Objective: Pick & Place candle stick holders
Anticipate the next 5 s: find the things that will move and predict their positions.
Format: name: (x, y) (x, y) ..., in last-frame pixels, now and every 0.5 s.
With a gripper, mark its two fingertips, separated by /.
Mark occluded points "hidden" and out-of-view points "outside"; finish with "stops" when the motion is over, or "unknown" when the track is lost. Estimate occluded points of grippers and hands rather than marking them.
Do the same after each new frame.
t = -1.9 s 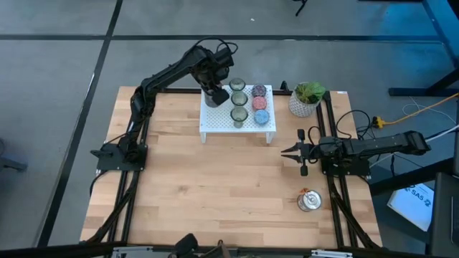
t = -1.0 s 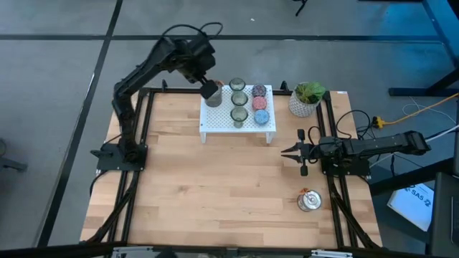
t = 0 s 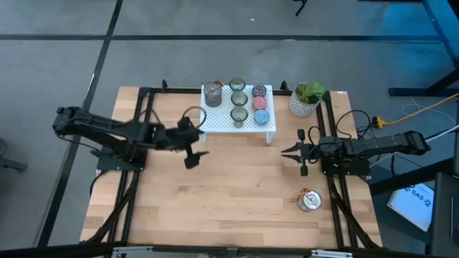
glass candle holder with orange tag: (309, 201) (309, 201) (309, 201) (309, 201) (309, 201) (308, 201) (291, 204) (243, 209) (222, 211) stops
robot's left gripper: (205, 132)/(209, 151) (214, 158)/(215, 177) (226, 166)/(226, 186) (226, 169)/(226, 190) (227, 172)/(225, 192) (226, 174)/(224, 195) (226, 176)/(224, 196) (224, 178)/(222, 198) (225, 195)/(218, 214) (220, 202)/(214, 222) (218, 199)/(214, 219)
robot's right gripper: (281, 155)/(281, 152) (281, 155)/(281, 152) (281, 153)/(281, 150) (287, 161)/(287, 159) (322, 181)/(322, 179) (329, 194)/(329, 192) (309, 204)/(308, 201) (253, 192)/(252, 189) (262, 195)/(260, 192) (281, 184)/(279, 181) (279, 160)/(279, 157)

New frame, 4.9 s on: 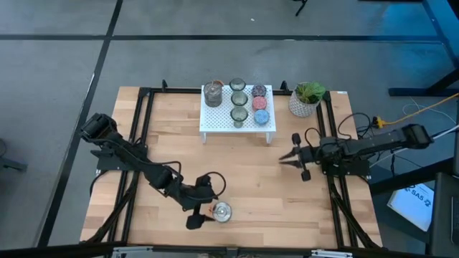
glass candle holder with orange tag: (222, 211) (222, 211) (222, 211) (222, 211) (222, 212) (222, 213) (222, 211) (223, 209) (225, 196) (226, 186) (225, 182)
robot's left gripper: (219, 200)/(215, 220) (214, 200)/(211, 219) (214, 198)/(211, 219) (222, 192)/(220, 213) (226, 198)/(224, 220) (225, 203)/(221, 224) (223, 202)/(221, 222) (226, 198)/(224, 219) (230, 187)/(228, 206) (231, 177)/(234, 195) (227, 174)/(232, 190)
robot's right gripper: (280, 165)/(279, 162) (281, 153)/(281, 150) stops

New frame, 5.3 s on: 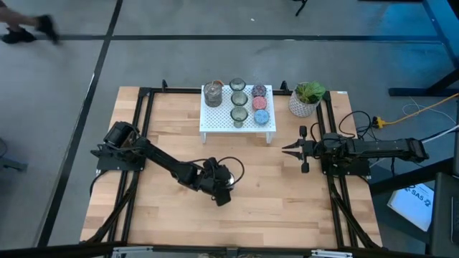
glass candle holder with orange tag: (224, 181) (223, 178) (222, 176) (219, 173) (214, 171) (207, 158) (207, 144) (209, 130) (211, 116) stops
robot's left gripper: (227, 173)/(233, 188) (224, 169)/(232, 184) (223, 169)/(231, 184) (221, 165)/(229, 181) (214, 162)/(223, 178) (207, 149)/(215, 166) (206, 122)/(215, 137) (205, 106)/(215, 116) (208, 107)/(219, 117) (210, 105)/(221, 117) (210, 104)/(221, 117)

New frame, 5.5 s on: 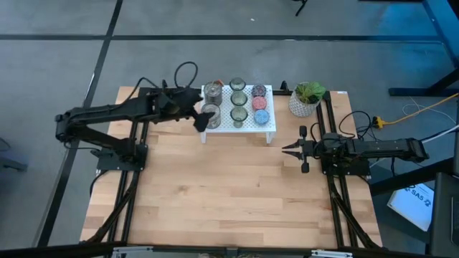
robot's left gripper: (204, 99)/(215, 113) (192, 122)/(196, 132) (193, 148)/(193, 148) (183, 152)/(183, 152) (180, 145)/(180, 145) stops

